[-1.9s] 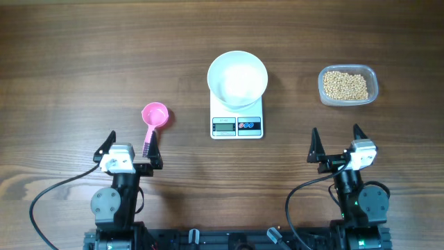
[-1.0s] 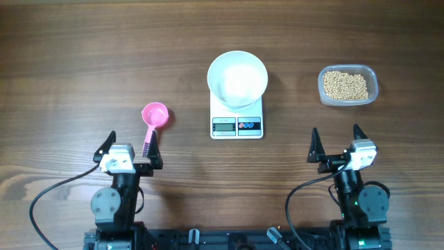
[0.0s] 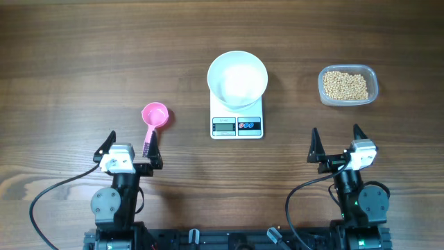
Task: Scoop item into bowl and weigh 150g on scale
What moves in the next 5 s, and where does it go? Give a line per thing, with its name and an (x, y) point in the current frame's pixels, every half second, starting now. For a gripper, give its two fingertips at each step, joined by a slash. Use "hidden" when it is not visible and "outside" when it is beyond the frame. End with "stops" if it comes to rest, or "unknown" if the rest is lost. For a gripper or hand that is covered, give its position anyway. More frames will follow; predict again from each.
robot's left gripper: (115, 132)/(153, 133) (115, 132)/(153, 133) (115, 132)/(153, 133) (115, 132)/(153, 133) (115, 132)/(153, 133) (110, 126)/(150, 127) (88, 109)/(135, 111) (111, 85)/(153, 90) (99, 104)/(138, 89) (114, 135)/(146, 118) (129, 147)/(152, 130)

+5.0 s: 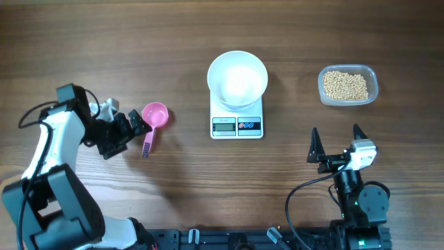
pink measuring scoop: (153, 123) (153, 123) (153, 123) (153, 123) (150, 123) (152, 118) (150, 90) (156, 54) (165, 30) (169, 20) (184, 11)
robot's left gripper: (129, 147)/(152, 130) (143, 142)/(160, 127) (148, 136)/(159, 127) (152, 137)/(162, 130) (155, 134)/(159, 132) (162, 127)/(162, 127) (164, 99)/(164, 99) (169, 67)/(169, 67) (186, 40)/(186, 40) (185, 32)/(185, 32) (202, 18)/(202, 17)
robot's right gripper: (315, 129)/(353, 125) (315, 129)/(353, 125) (315, 129)/(353, 125) (315, 129)/(353, 125) (315, 129)/(353, 125) (315, 129)/(353, 125) (315, 129)/(353, 125) (335, 124)/(366, 117) (395, 104)/(411, 106) (358, 34)/(373, 37) (288, 6)/(298, 29)

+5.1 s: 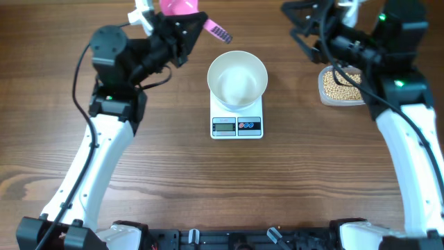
pink measuring scoop: (187, 9) (212, 11) (219, 13) (222, 14) (220, 13) (221, 13) (222, 14) (230, 11) (279, 2) (346, 18) (374, 69)
robot's left gripper: (208, 16)/(208, 16) (232, 18)/(232, 17) (243, 19)/(243, 19) (242, 19)/(242, 19) (239, 18)/(239, 18) (240, 19)/(240, 19) (241, 19)/(241, 19) (242, 30)/(242, 9) (238, 45)/(247, 21) (190, 76)/(223, 62) (196, 103)/(220, 98)
robot's right gripper: (279, 10)/(286, 29) (243, 22)/(245, 40) (244, 26)/(245, 36) (244, 28)/(245, 34) (244, 28)/(245, 34) (244, 28)/(244, 34) (244, 31)/(244, 32) (244, 31)/(244, 31) (299, 13)/(299, 14) (354, 32)/(354, 32) (375, 73)/(375, 73)

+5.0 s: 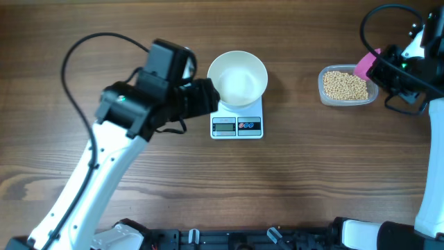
pink measuring scoop: (374, 69) (384, 62) (384, 60) (378, 62) (379, 60) stops
robot's left gripper: (196, 103)/(220, 98) (217, 113)/(218, 113) (226, 136)/(227, 136) (242, 133)/(242, 133) (246, 127)/(246, 127) (243, 119)/(243, 119) (242, 122)/(242, 122) stops

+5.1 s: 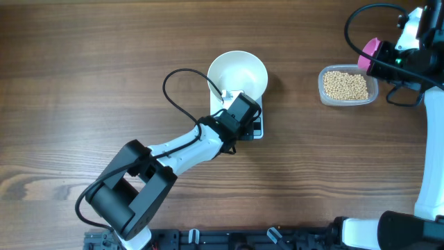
pink measuring scoop: (377, 57) (377, 57) (377, 57) (377, 57) (377, 57) (377, 58) (376, 59) (361, 56) (352, 49) (352, 35) (361, 32)
robot's left gripper: (242, 125)/(242, 125) (242, 126)/(242, 126) (241, 125)/(241, 125) (241, 125)/(241, 125) (241, 125)/(242, 125) (241, 125)/(241, 125) (237, 117)/(237, 117) (166, 107)/(199, 99) (116, 114)/(150, 94) stops
robot's right gripper: (376, 65)/(376, 66) (376, 65)/(376, 66) (376, 65)/(376, 66) (376, 65)/(376, 66) (376, 66)/(376, 66) (376, 66)/(376, 66) (375, 67)/(376, 68) (368, 69)/(369, 69) (357, 57)/(357, 57) (359, 45)/(360, 45) (365, 44)/(366, 44)

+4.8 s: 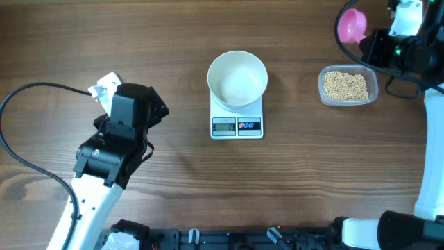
pink measuring scoop: (358, 31) (366, 33) (379, 20) (381, 22) (380, 26) (375, 40) (375, 45) stops
robot's left gripper: (116, 114)/(150, 94) (116, 114)/(150, 94) (116, 114)/(150, 94) (116, 114)/(151, 94) (116, 114)/(151, 94) (116, 114)/(151, 94) (146, 115)/(183, 109) (159, 123)/(192, 131) (162, 117)/(194, 126) stops
robot's right gripper: (362, 43)/(362, 43) (367, 43)/(367, 43) (380, 33)/(380, 33) (386, 36)/(386, 36) (381, 37)/(381, 37) (375, 52)/(375, 52) (374, 55)/(374, 55) stops

